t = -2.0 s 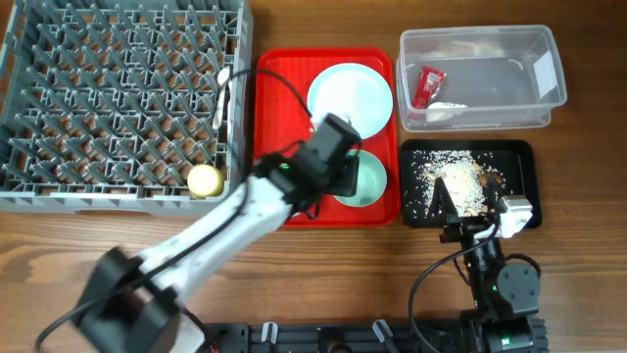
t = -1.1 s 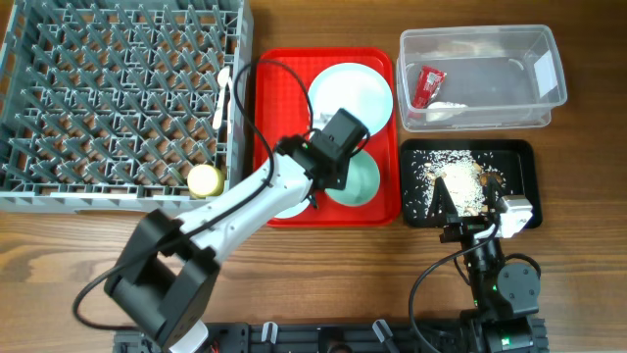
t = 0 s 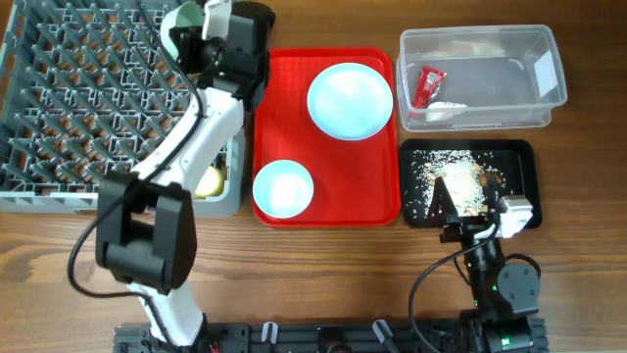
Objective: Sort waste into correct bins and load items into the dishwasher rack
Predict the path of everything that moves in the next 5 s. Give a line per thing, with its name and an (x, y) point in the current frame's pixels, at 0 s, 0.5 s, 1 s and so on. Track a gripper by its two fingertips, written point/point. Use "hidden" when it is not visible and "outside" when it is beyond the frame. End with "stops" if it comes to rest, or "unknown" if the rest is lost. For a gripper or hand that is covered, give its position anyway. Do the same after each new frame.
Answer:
pale green bowl: (182, 31) (166, 42) (186, 41) (179, 35) (180, 41) (183, 46) (209, 61) (217, 62) stops
robot's left gripper: (171, 34)/(171, 34) (157, 39)/(157, 39) (172, 44)/(174, 44) (174, 25)/(174, 25) (175, 31)/(175, 31) (177, 36)/(179, 36) (190, 25)/(219, 33) (247, 28)/(286, 25) (315, 87)/(392, 74) (347, 84)/(429, 93) (282, 97)/(340, 119)

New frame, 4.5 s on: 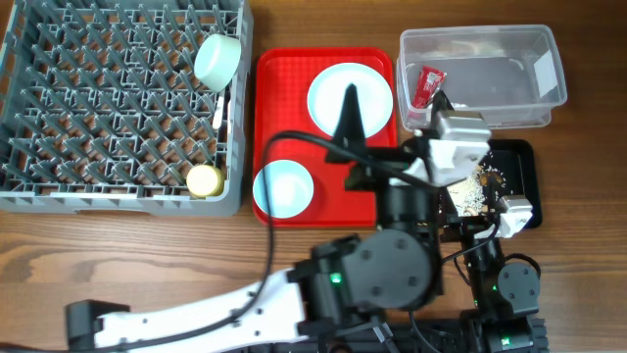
light blue bowl: (283, 188) (283, 188) (283, 188) (283, 188) (289, 187) (302, 185) (309, 183) (304, 182) (292, 175) (233, 136) (184, 106)
robot's left gripper: (347, 84)/(429, 93) (282, 97)/(340, 119) (277, 182)/(311, 181) (319, 194)/(337, 195) (300, 197)/(324, 197) (308, 184)/(315, 184) (320, 187)/(347, 187) (271, 176)/(304, 173) (273, 183)/(274, 183) (238, 151)/(238, 151) (160, 110)/(160, 110)

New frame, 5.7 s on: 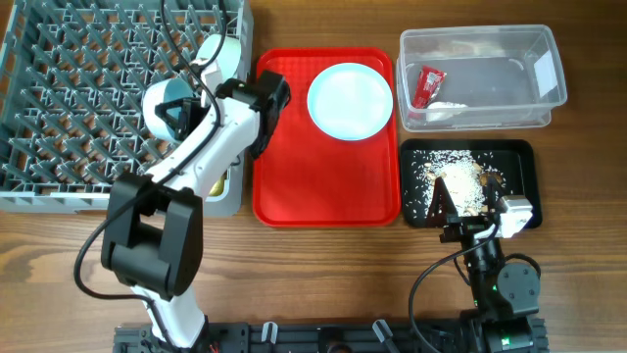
light blue bowl: (167, 109) (170, 128) (165, 136) (165, 135) (164, 135) (160, 137) hidden hidden (169, 101) (175, 104) (165, 108)
robot's left gripper: (157, 111)/(157, 111) (183, 109)/(189, 109) (181, 117)/(197, 120) (125, 125)/(163, 97) (114, 155)/(148, 133) (133, 158)/(139, 153) (119, 114)/(119, 114) (151, 115)/(151, 115) (158, 101)/(158, 101) (167, 111)/(168, 111) (163, 107)/(166, 107)

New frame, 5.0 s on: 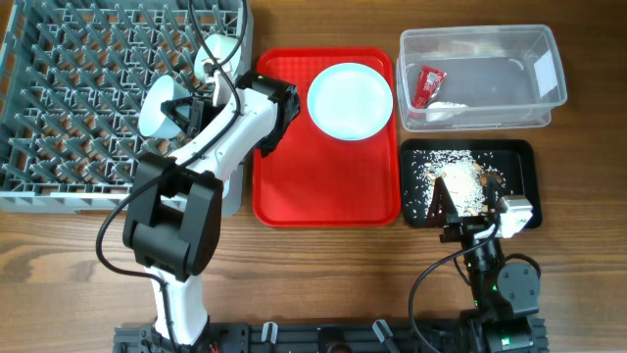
light blue bowl: (165, 108) (168, 108) (169, 109) (164, 107) (152, 100) (163, 103) (172, 104) (178, 103) (180, 107) (179, 108) (198, 120)
robot's left gripper: (163, 107)/(166, 108) (132, 133)/(161, 121) (117, 132)/(143, 110) (145, 142)/(160, 130) (137, 129)/(137, 129) (137, 125)/(137, 125) (157, 110)/(157, 110) (165, 117)/(165, 117) (161, 118)/(161, 118) (161, 122)/(161, 122) (164, 139)/(189, 133)

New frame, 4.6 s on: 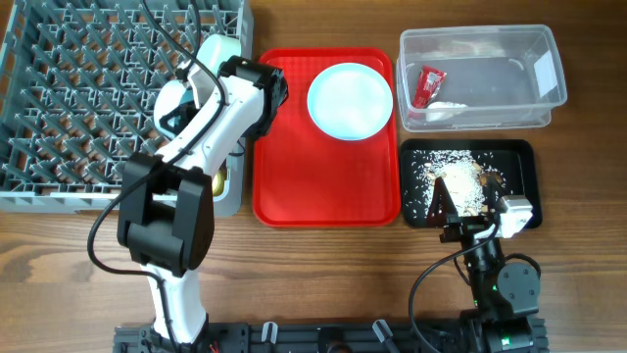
light blue bowl: (178, 109) (206, 124) (208, 127) (208, 127) (208, 127) hidden hidden (208, 127) stops
light blue plate: (350, 101) (350, 101) (350, 101) (350, 101) (353, 102) (315, 91) (225, 71) (125, 54) (120, 57) (141, 70) hidden
robot's left gripper: (162, 125)/(163, 124) (164, 145)/(201, 137) (229, 106)/(276, 91) (305, 95)/(332, 95) (314, 119)/(326, 119) (305, 131)/(305, 131) (161, 64)/(161, 64) (72, 84)/(72, 84) (88, 60)/(88, 60) (97, 60)/(110, 60) (76, 41)/(131, 38)

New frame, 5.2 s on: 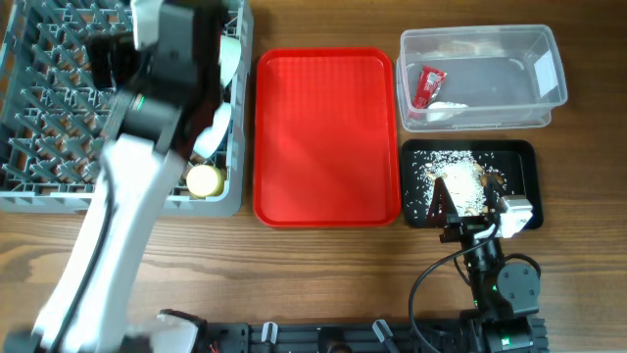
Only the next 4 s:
robot's left gripper: (87, 45)/(154, 36) (121, 137)/(196, 129) (117, 200)/(184, 191) (128, 190)/(172, 171) (142, 204)/(179, 185) (158, 194)/(192, 178) stops

